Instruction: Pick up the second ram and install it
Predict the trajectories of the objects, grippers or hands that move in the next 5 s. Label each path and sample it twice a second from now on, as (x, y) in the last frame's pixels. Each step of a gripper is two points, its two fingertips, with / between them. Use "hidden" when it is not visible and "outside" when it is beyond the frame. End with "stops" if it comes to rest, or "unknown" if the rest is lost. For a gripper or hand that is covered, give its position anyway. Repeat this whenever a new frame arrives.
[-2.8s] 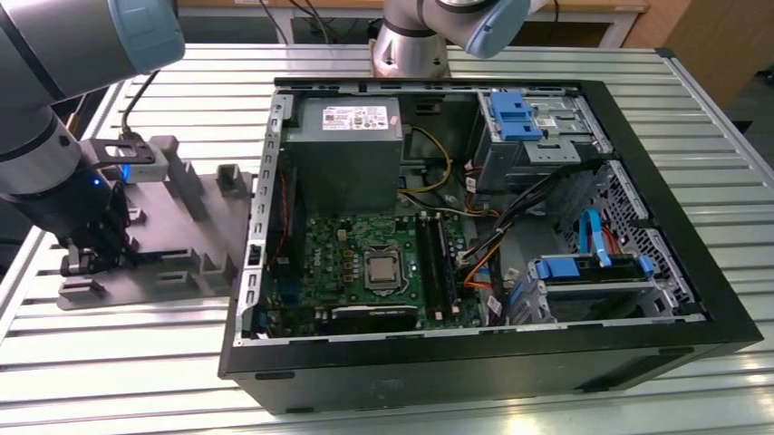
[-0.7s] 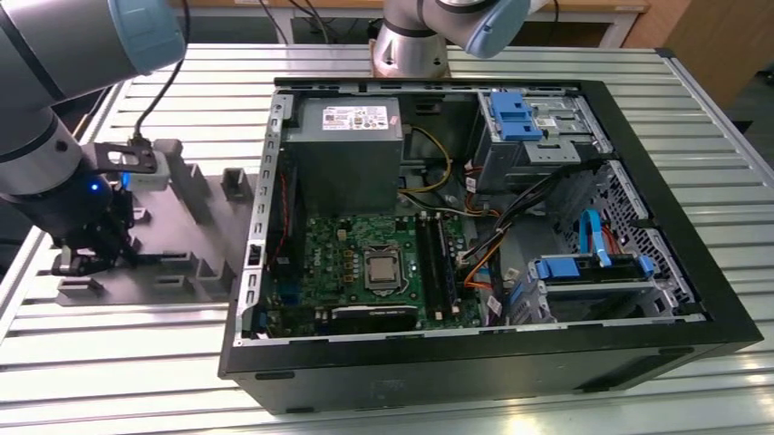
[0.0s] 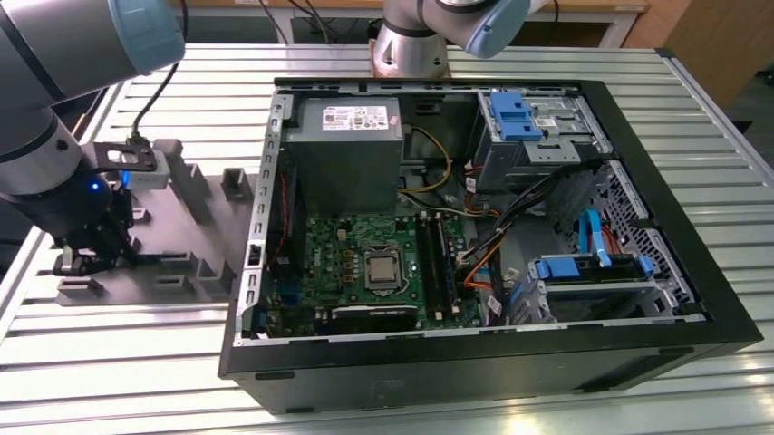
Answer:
RAM stick: (133, 259) (133, 259) (132, 258) (129, 255) (126, 253) (124, 251) (123, 250) (122, 248) (120, 246) (116, 243) (113, 240)
gripper: (130, 263)/(129, 266) (130, 263)/(129, 266) (129, 262)/(128, 265) (126, 259)/(125, 262) (123, 256)/(122, 259) (120, 253)/(119, 256) (118, 251)/(116, 254) (118, 251)/(116, 254) (117, 250)/(116, 253) (117, 250)/(115, 253) (111, 244)/(110, 247)

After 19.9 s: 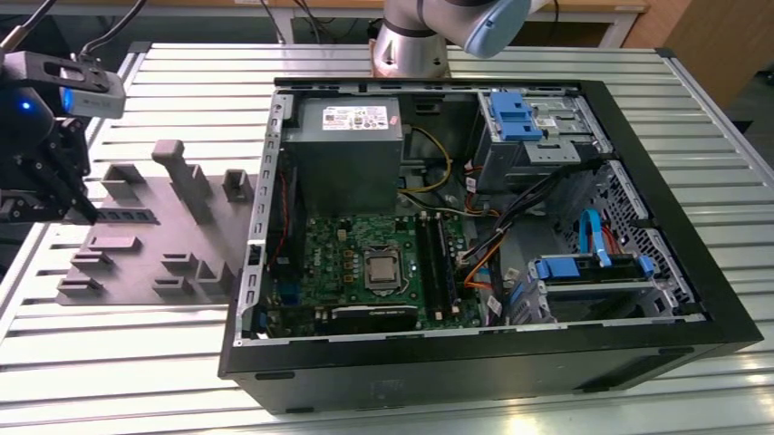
RAM stick: (91, 215) (90, 215) (89, 213) (87, 211) (81, 205) (70, 194) (57, 181) (45, 166) (37, 155) (31, 148) (25, 142)
gripper: (88, 220)/(86, 223) (87, 220)/(85, 223) (86, 218)/(84, 221) (83, 215)/(81, 219) (78, 210)/(76, 213) (67, 199)/(65, 202) (54, 186)/(52, 190) (41, 172)/(39, 176) (27, 157)/(24, 161) (18, 148)/(15, 152) (18, 148)/(15, 151)

